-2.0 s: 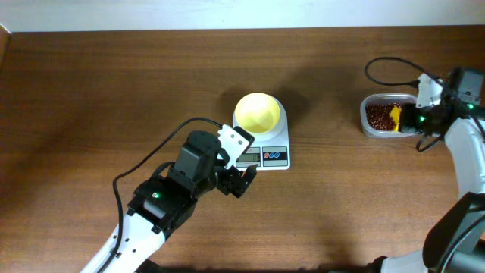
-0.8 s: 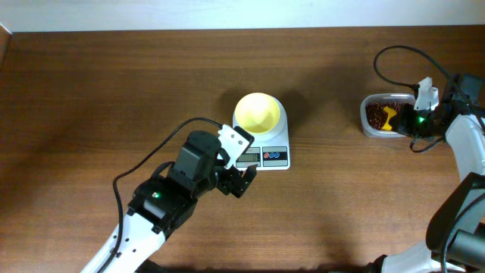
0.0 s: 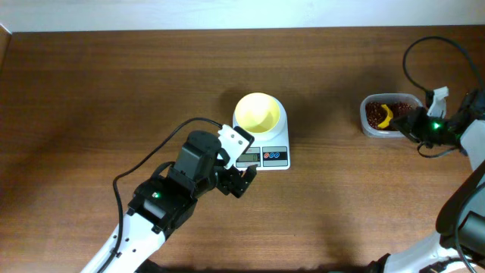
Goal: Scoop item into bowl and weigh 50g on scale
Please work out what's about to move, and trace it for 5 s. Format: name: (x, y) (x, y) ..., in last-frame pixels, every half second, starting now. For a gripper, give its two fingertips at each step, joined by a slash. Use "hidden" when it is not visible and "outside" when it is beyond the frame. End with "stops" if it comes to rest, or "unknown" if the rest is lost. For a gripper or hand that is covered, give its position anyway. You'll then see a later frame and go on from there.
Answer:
yellow scoop: (386, 117) (393, 110) (399, 103) (365, 99) (317, 101) (283, 103) (276, 103) (269, 102) (266, 102) stops
robot's right gripper: (390, 122)/(390, 122) (406, 122)/(406, 122) (414, 113)/(414, 113) (380, 105)/(380, 105) (324, 108)/(324, 108) (297, 107)/(297, 108) (288, 103)/(288, 103) (285, 103)/(286, 103) (279, 106)/(279, 106) stops

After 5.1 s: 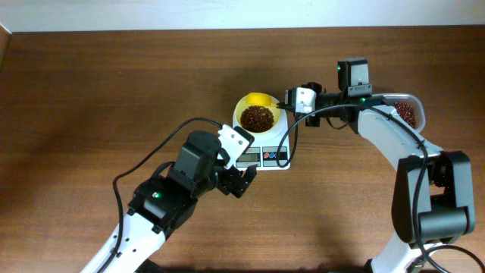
yellow scoop: (263, 101) (263, 93) (316, 75) (404, 92) (420, 103) (405, 109) (398, 114) (405, 111) (399, 116) (390, 121) (396, 112)
robot's right gripper: (278, 105)/(278, 105) (277, 103)/(277, 103) (326, 79)/(326, 79) (416, 104)/(417, 104) (422, 107)/(423, 107) (404, 118)/(405, 118) (401, 120)/(401, 120) (409, 114)/(409, 114) (404, 122)/(404, 122) (392, 129)/(392, 129) (401, 119)/(402, 119)

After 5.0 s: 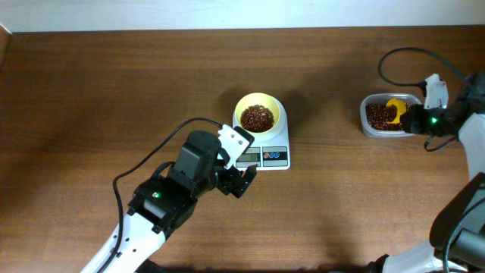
yellow scoop: (396, 112) (394, 115) (395, 116) (393, 113) (369, 106) (324, 102) (287, 99) (268, 102) (266, 100) (267, 96) (267, 92)
robot's right gripper: (401, 119)/(402, 119) (402, 123)/(402, 123) (398, 122)/(398, 122) (404, 122)/(404, 122) (387, 117)/(387, 117) (331, 103)/(331, 103) (291, 103)/(291, 103) (277, 108)/(277, 108) (279, 107)/(279, 107) (280, 104)/(280, 104) (280, 99)/(280, 98)

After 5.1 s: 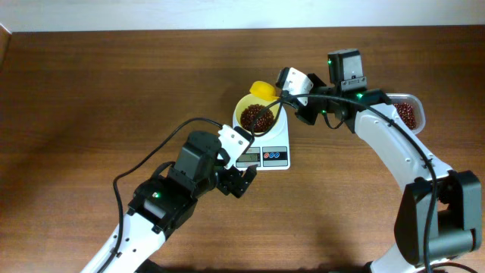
yellow scoop: (267, 92) (265, 86) (310, 82) hidden hidden hidden hidden (378, 120) (387, 118) (396, 116) (367, 102)
robot's right gripper: (280, 99)/(280, 99) (277, 99)/(277, 99) (327, 70)/(327, 70) (367, 90)/(367, 90) (394, 109)/(394, 109) (400, 115)/(400, 115) (389, 117)/(389, 118) (378, 118)/(378, 118) (392, 122)/(392, 122) (401, 120)/(401, 120) (389, 107)/(389, 107)

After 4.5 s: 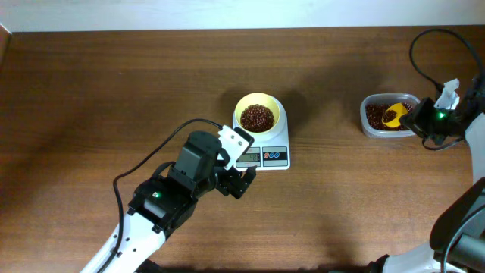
yellow scoop: (396, 116) (365, 101) (327, 93) (286, 96) (272, 101) (270, 98) (269, 99) (268, 100) (268, 101) (279, 93) (358, 86)
robot's right gripper: (401, 119)/(401, 119) (388, 106)/(388, 106) (328, 95)/(328, 95) (294, 102)/(294, 102) (283, 106)/(283, 106) (283, 105)/(283, 105) (283, 103)/(283, 103) (282, 106)/(282, 106) (280, 107)/(280, 107) (281, 104)/(281, 104) (368, 92)/(368, 92)

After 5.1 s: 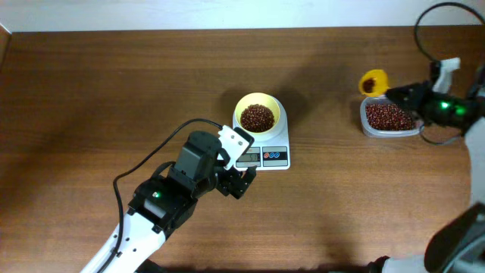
yellow scoop: (377, 84) (392, 89) (408, 94) (424, 99) (339, 87) (280, 88) (266, 102) (263, 107) (261, 111) stops
robot's right gripper: (384, 93)/(384, 93) (424, 109)/(424, 109) (423, 113)/(424, 113) (426, 111)/(426, 111) (358, 71)/(358, 71) (281, 100)/(281, 100) (277, 108)/(277, 108) (273, 111)/(273, 111) (273, 116)/(273, 116) (268, 124)/(268, 123) (276, 114)/(276, 114)

